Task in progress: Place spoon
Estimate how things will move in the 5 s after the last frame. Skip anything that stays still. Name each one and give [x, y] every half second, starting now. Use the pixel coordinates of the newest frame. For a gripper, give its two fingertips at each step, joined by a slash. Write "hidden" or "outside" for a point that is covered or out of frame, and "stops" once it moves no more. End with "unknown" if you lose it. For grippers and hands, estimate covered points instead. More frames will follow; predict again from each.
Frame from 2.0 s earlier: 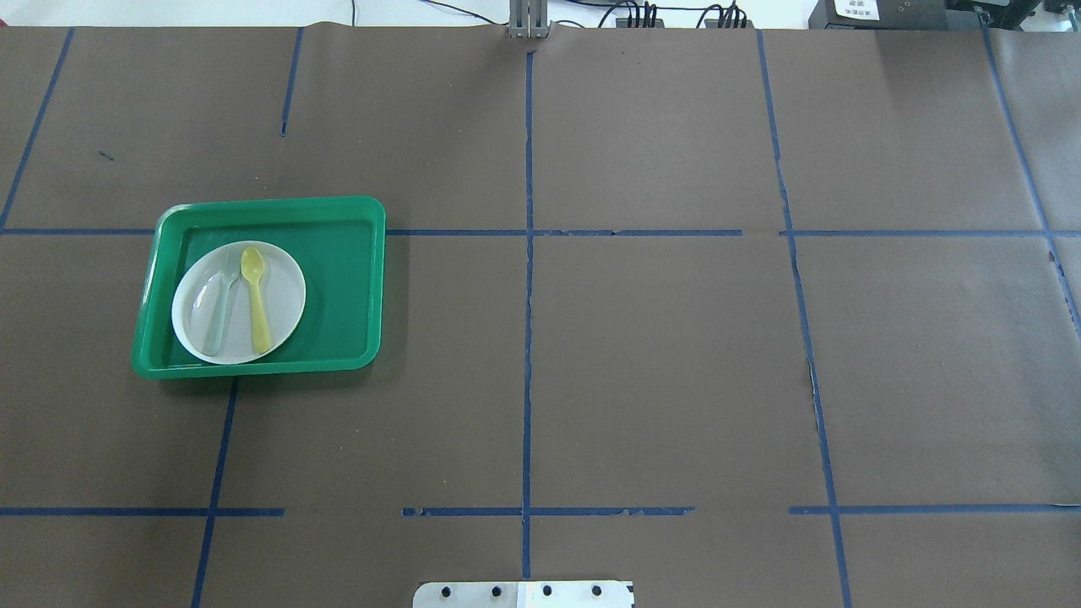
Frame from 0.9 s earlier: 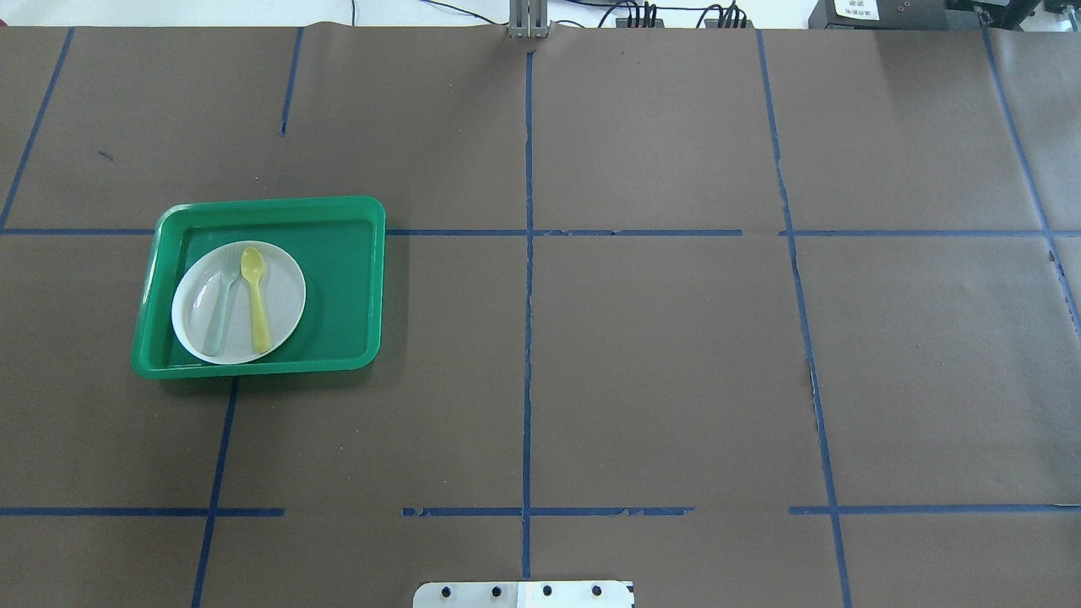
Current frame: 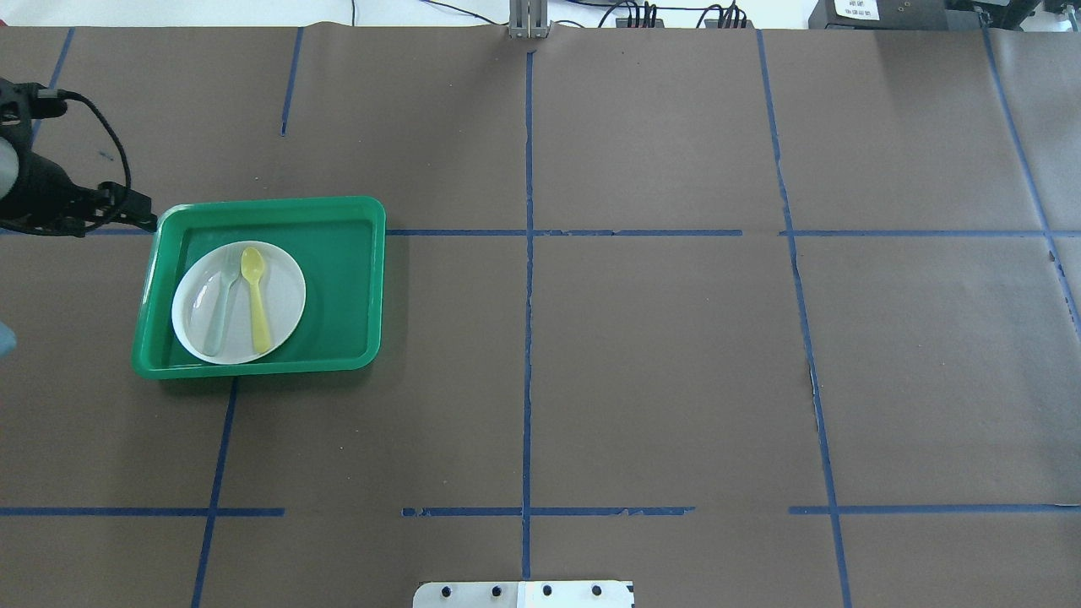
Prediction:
robot's left gripper: [80, 231]/[147, 227] [178, 275]/[241, 269] [211, 296]/[272, 290] [235, 297]/[278, 292] [242, 296]/[276, 293] [240, 299]/[274, 296] [243, 300]/[272, 297] [247, 300]/[268, 298] [246, 301]/[265, 299] [249, 299]/[260, 298] [243, 280]/[254, 279]

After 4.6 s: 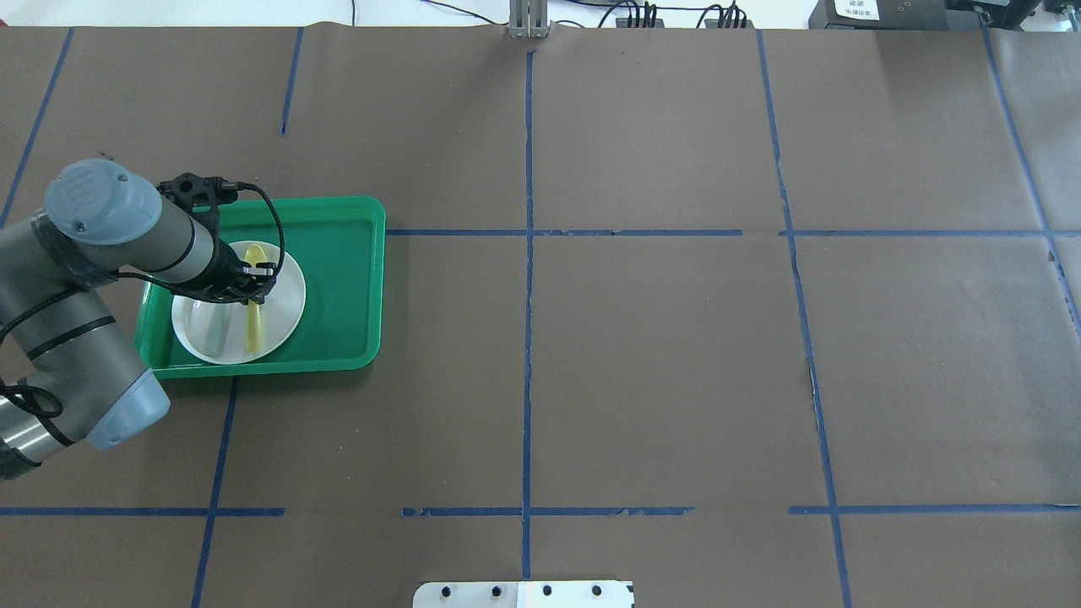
yellow plastic spoon: [255, 297] [263, 278] [282, 268] [328, 282] [345, 291] stops
robot's left gripper: [249, 298]/[259, 297] [243, 276]/[254, 275] [276, 268]/[287, 266] [323, 283]/[333, 281] [337, 293]/[348, 291] [323, 284]/[355, 279] [258, 232]/[315, 225] [57, 193]/[128, 206] outside outside outside

